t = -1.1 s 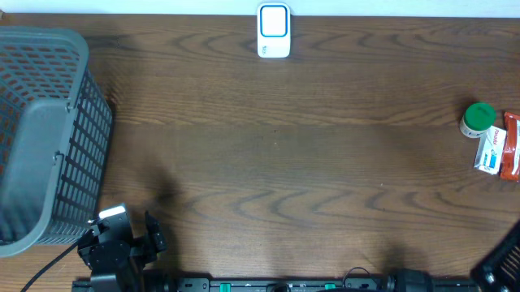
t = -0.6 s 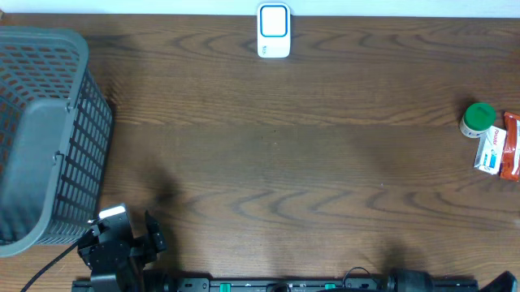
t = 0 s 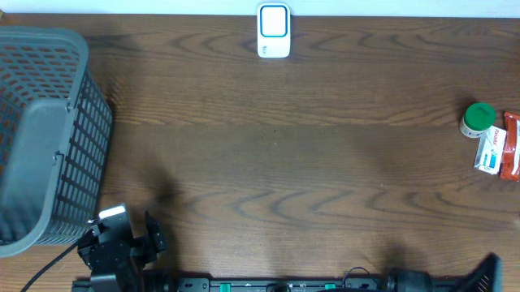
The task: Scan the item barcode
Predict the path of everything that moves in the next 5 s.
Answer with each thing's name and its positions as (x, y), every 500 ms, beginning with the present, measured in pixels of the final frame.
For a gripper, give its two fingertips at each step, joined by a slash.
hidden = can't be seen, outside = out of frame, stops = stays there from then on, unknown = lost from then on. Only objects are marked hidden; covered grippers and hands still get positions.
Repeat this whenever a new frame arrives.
robot's left gripper: (99, 229)/(144, 215) (99, 229)/(144, 215) (99, 229)/(144, 215) (99, 229)/(144, 215) (99, 229)/(144, 215) (99, 228)/(144, 215) (113, 164)/(158, 159) (122, 170)/(164, 163) stops
robot's right gripper: (500, 252)/outside (425, 175)/(492, 173) (385, 159)/(435, 153) (381, 165)/(425, 164) stops

